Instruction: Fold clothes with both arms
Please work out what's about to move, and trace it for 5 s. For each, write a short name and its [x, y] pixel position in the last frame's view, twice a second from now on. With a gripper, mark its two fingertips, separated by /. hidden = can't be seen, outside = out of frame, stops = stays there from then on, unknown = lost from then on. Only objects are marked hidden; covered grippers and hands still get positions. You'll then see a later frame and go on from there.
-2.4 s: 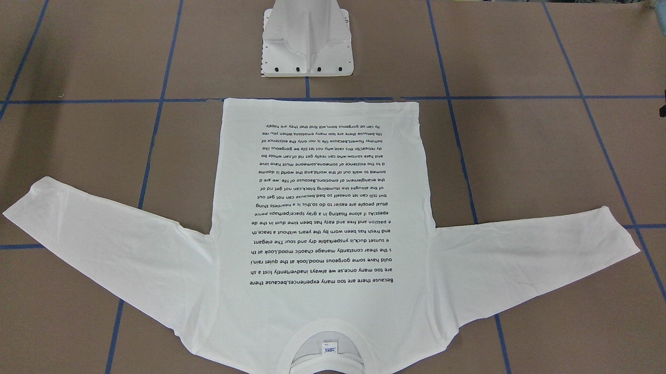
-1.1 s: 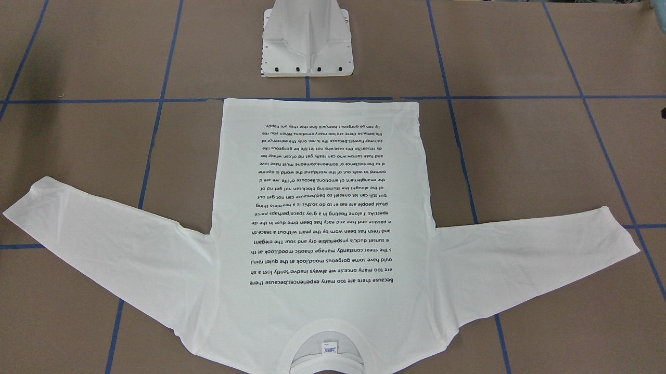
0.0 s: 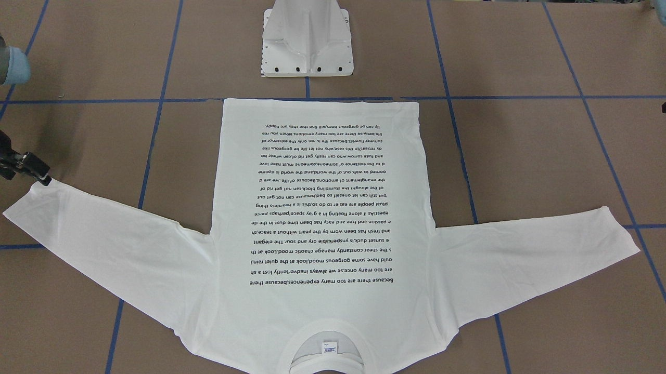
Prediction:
white long-sleeved shirt with black text: [324, 251] [324, 251] [324, 251] [324, 251] [325, 251] [328, 252] [334, 252] [342, 252] [349, 251] stops
robot's right gripper: [48, 183]/[14, 177] [52, 191]/[23, 186] [52, 191]/[30, 188] [47, 190]/[42, 189] [52, 195]/[51, 195] [91, 229]/[90, 229] [156, 257]/[155, 257] [261, 258]/[260, 258] [338, 246]/[337, 247] [376, 228]/[375, 228] [390, 206]/[389, 206]

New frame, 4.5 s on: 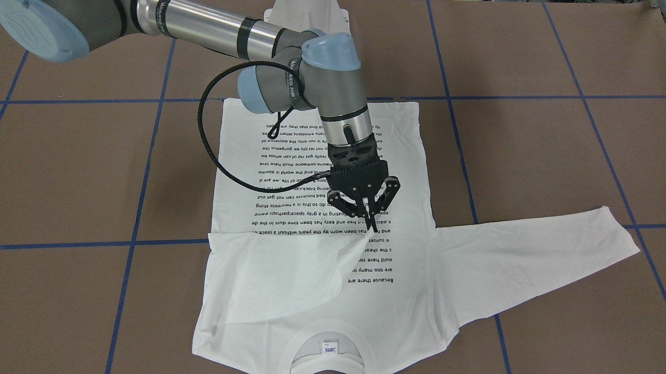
robot's left gripper: outside outside outside outside outside outside outside outside/[625, 199] [642, 217]/[606, 208] [623, 216]/[590, 207] [616, 215]/[588, 207]
robot's right gripper: [374, 230]/[373, 230] [390, 208]/[388, 208] [396, 188]/[395, 188] [405, 180]/[383, 185] [378, 210]/[335, 211] [275, 257]/[230, 255] [139, 266]/[91, 268] [11, 255]/outside outside stops

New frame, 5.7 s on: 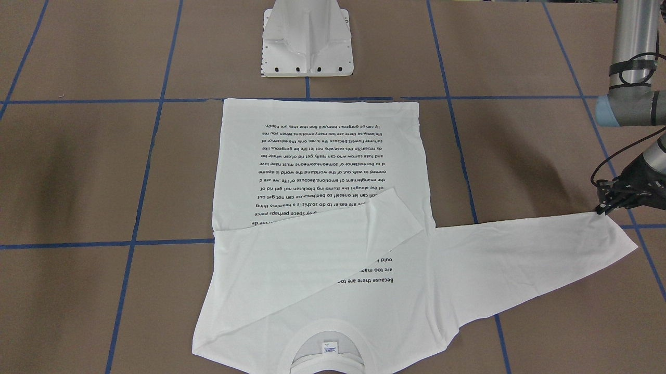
white long-sleeved shirt with black text: [352, 249] [350, 249] [344, 249] [338, 249] [333, 249] [329, 248] [326, 247] stops
robot's left gripper: [599, 213]/[598, 212] [589, 217]/[588, 217] [566, 244]/[565, 243] [521, 251]/[520, 250] [438, 232]/[437, 231] [368, 215]/[367, 215] [318, 195]/[317, 195] [292, 180]/[291, 180] [278, 169]/[275, 168] [291, 171]/[265, 161] [326, 185]/[290, 171]
robot's right gripper: outside outside outside outside outside outside outside outside outside outside [30, 250]/outside

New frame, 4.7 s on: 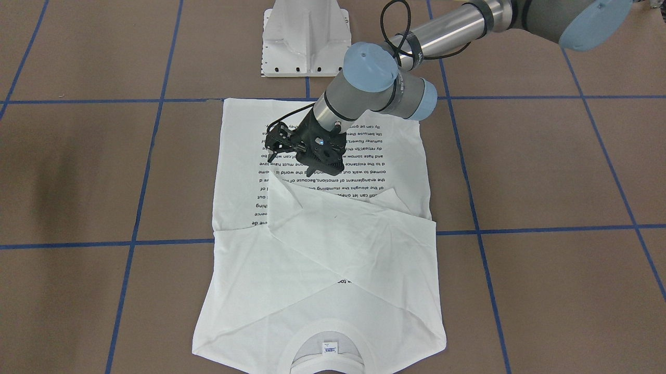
robot's left gripper: [306, 175]/[271, 161] [354, 198]/[317, 183] [429, 226]/[390, 206] [461, 233]/[422, 212] [463, 233]/[424, 212] [464, 233]/[425, 212] [464, 233]/[425, 212] [464, 233]/[425, 212] [463, 233]/[424, 212] [462, 229]/[423, 208] [460, 189]/[424, 170]
robot's right gripper: outside [76, 243]/[29, 243] [181, 222]/[137, 218] [259, 219]/[219, 210] [289, 217]/[251, 209] [302, 214]/[266, 205] [302, 209]/[267, 201] [287, 206]/[252, 199] [237, 200]/[200, 195] [199, 181]/[157, 178] [193, 140]/[149, 137]

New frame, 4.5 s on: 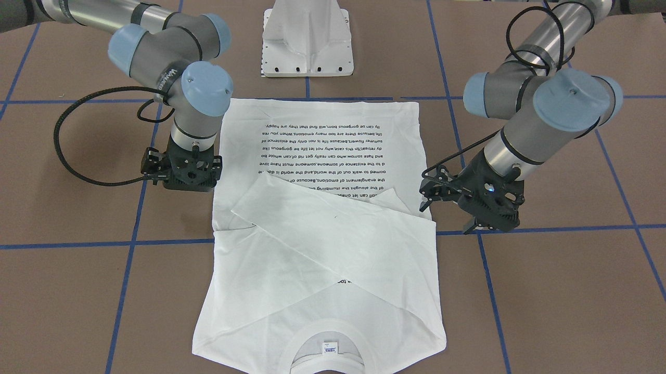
robot's left gripper: [462, 230]/[423, 209] [462, 195]/[425, 175] [443, 143]/[409, 127] [427, 115]/[395, 106] [421, 109]/[392, 105] [422, 112]/[398, 110] [422, 112]/[400, 111] [420, 110]/[399, 109] [417, 108]/[398, 107] [410, 108]/[404, 108] [405, 102]/[404, 102]
robot's right gripper: [199, 184]/[157, 181] [193, 142]/[149, 139] [198, 132]/[160, 130] [212, 119]/[178, 117] [212, 114]/[178, 112] stops

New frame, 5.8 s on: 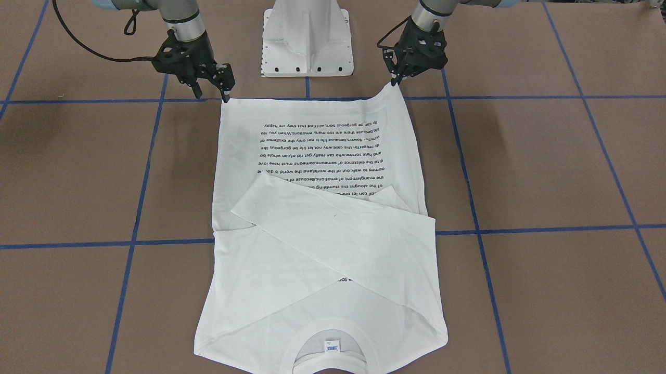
white long-sleeved shirt with black text: [323, 243] [323, 242] [323, 241] [323, 240] [323, 240] [323, 239] [321, 233] [318, 219] [319, 204] [320, 190] [321, 180]
robot's left gripper: [394, 86]/[393, 86] [392, 82]/[391, 82] [391, 78]/[391, 78] [392, 77]/[391, 77] [391, 76]/[390, 76] [391, 76]/[391, 76] [391, 75]/[390, 75] [391, 59]/[390, 59] [390, 6]/[389, 6] [385, 41]/[384, 41] [392, 97]/[390, 97]
robot's right gripper: [227, 101]/[200, 97] [231, 98]/[207, 95] [234, 99]/[214, 97] [233, 101]/[215, 99] [231, 103]/[216, 101] [230, 104]/[219, 102] [225, 104]/[224, 104] [214, 80]/[213, 80] [203, 32]/[201, 32] [210, 49]/[208, 49] [201, 102]/[199, 102]

